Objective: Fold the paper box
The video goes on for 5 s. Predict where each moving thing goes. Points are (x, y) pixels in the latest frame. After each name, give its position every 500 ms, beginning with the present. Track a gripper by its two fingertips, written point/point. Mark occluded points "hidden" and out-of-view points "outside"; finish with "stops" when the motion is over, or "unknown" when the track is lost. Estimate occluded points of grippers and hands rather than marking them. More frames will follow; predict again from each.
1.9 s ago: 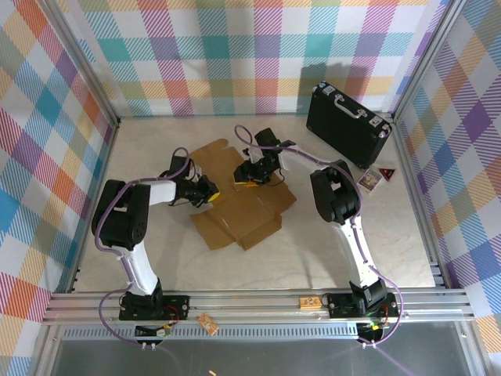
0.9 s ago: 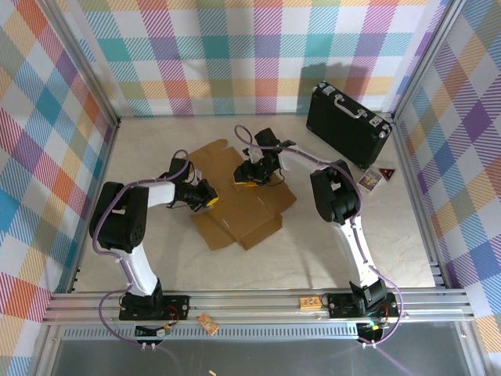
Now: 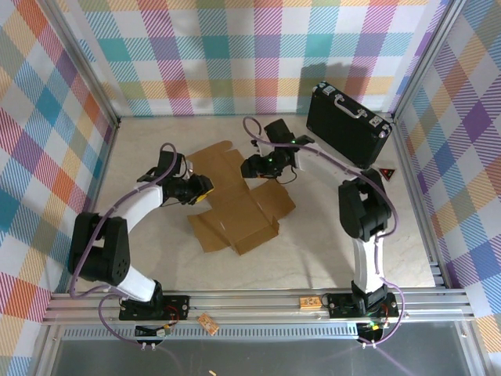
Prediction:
brown cardboard box: (232, 199) (232, 199) (232, 199) (230, 199) (228, 199) (226, 198) (220, 196) (224, 196) (226, 195) (228, 193) (230, 193)
robot's left gripper: (205, 194)/(212, 189) (189, 218)/(201, 210) (188, 235)/(201, 225) (196, 236)/(207, 227) (201, 230)/(207, 227) (204, 227)/(209, 224) (205, 226)/(209, 223) (206, 224)/(211, 221) (206, 220)/(215, 214) (215, 214)/(223, 208) (225, 210)/(234, 203)
robot's right gripper: (242, 176)/(254, 177) (273, 212)/(289, 210) (277, 206)/(296, 204) (273, 203)/(289, 201) (267, 203)/(278, 201) (252, 210)/(261, 208) (242, 210)/(250, 210) (233, 220)/(240, 221) stops

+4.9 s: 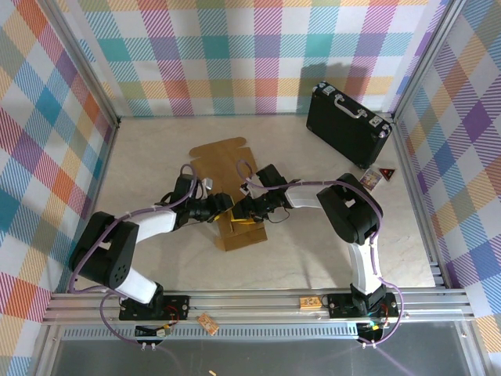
robot's left gripper: (225, 211)/(233, 204) (226, 209)/(235, 202) (225, 209)/(235, 202) (217, 208)/(233, 197) (225, 210)/(231, 205) (228, 207)/(239, 198) (232, 204)/(238, 198) (235, 207)/(236, 206) (235, 207)/(236, 206) (226, 210)/(230, 206) (231, 221)/(231, 220)
robot's right gripper: (232, 219)/(240, 221) (235, 217)/(243, 219) (247, 214)/(255, 216) (249, 213)/(255, 215) (249, 213)/(255, 215) (249, 213)/(255, 215) (249, 213)/(255, 215) (252, 213)/(258, 215) (240, 210)/(244, 211) (242, 218)/(245, 219) (242, 218)/(245, 219)

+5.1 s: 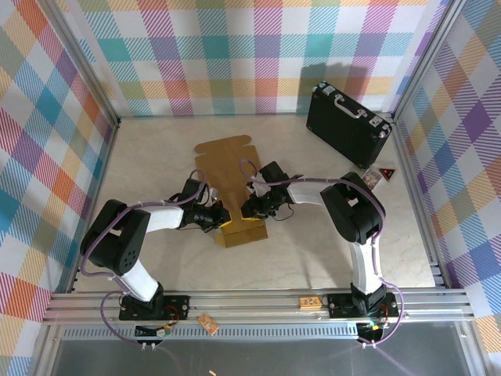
brown cardboard box: (233, 190) (233, 190) (236, 193) (236, 193) (236, 194) (237, 195) (235, 198) (225, 209) (221, 212) stops
robot's left gripper: (231, 221)/(231, 221) (228, 220)/(228, 220) (203, 210)/(223, 201) (202, 208)/(225, 199) (200, 214)/(220, 208) (198, 221)/(213, 216) (196, 224)/(209, 220) (179, 194)/(199, 185) (180, 202)/(201, 194) (210, 152)/(231, 156) (254, 160)/(263, 178)
robot's right gripper: (242, 218)/(245, 219) (242, 218)/(246, 219) (247, 205)/(260, 204) (250, 204)/(270, 198) (257, 203)/(276, 196) (269, 200)/(285, 197) (273, 198)/(275, 198) (257, 182)/(260, 177) (264, 177)/(279, 166) (284, 212)/(299, 208) (287, 206)/(302, 203)

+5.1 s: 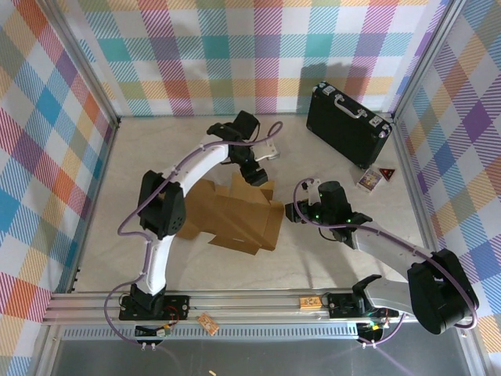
brown cardboard box: (221, 212) (222, 213) (231, 219) (245, 193) (250, 193) (255, 199) (261, 205) (263, 208) (260, 212) (257, 218) (253, 221)
robot's left gripper: (257, 163)/(264, 181) (256, 180)/(259, 189) (256, 179)/(256, 180) (229, 141)/(229, 141) (208, 163)/(209, 163) (219, 159)/(219, 159) (229, 171)/(229, 172) (229, 174)/(229, 174) (229, 174)/(229, 175) (216, 164)/(234, 173) (185, 169)/(206, 165)
robot's right gripper: (287, 206)/(302, 202) (288, 206)/(302, 202) (289, 206)/(304, 202) (293, 200)/(311, 196) (291, 176)/(310, 173) (269, 150)/(281, 133) (274, 159)/(277, 140) (277, 165)/(279, 152) (281, 163)/(281, 162) (275, 168)/(275, 168) (261, 181)/(261, 180)

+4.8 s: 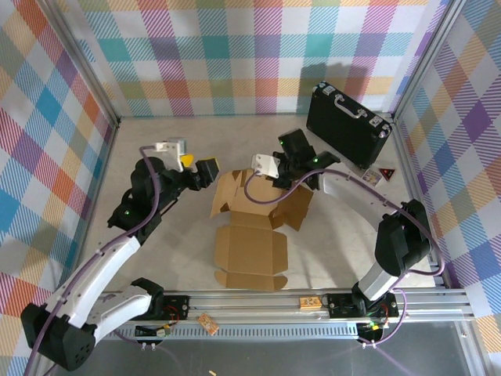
brown cardboard box: (256, 223) (247, 219) (251, 210) (251, 221) stops
robot's left gripper: (193, 157)/(215, 159) (181, 181)/(201, 172) (179, 186)/(197, 174) (186, 192)/(202, 180) (192, 195)/(207, 183) (203, 199)/(219, 189) (205, 198)/(221, 190) stops
robot's right gripper: (267, 174)/(267, 173) (254, 176)/(254, 176) (245, 179)/(245, 179) (240, 183)/(240, 182) (238, 186)/(238, 186) (237, 187)/(237, 186) (238, 197)/(240, 186) (244, 212)/(248, 188) (281, 169)/(297, 157) (282, 176)/(294, 173) (290, 186)/(302, 183)

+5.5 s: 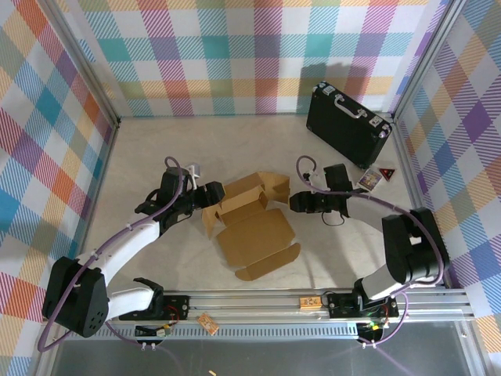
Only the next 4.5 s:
robot's left gripper: (207, 195)/(222, 190) (207, 195)/(222, 190) (207, 194)/(222, 190) (207, 195)/(222, 190) (209, 195)/(223, 190) (214, 201)/(228, 198) stops
robot's right gripper: (289, 204)/(297, 204) (283, 197)/(291, 194) (277, 193)/(279, 191) (274, 193)/(276, 192) (271, 208)/(276, 205) (273, 210)/(278, 205) (277, 205)/(290, 197) (298, 197)/(306, 198) (274, 207)/(280, 203) (265, 210)/(273, 198)

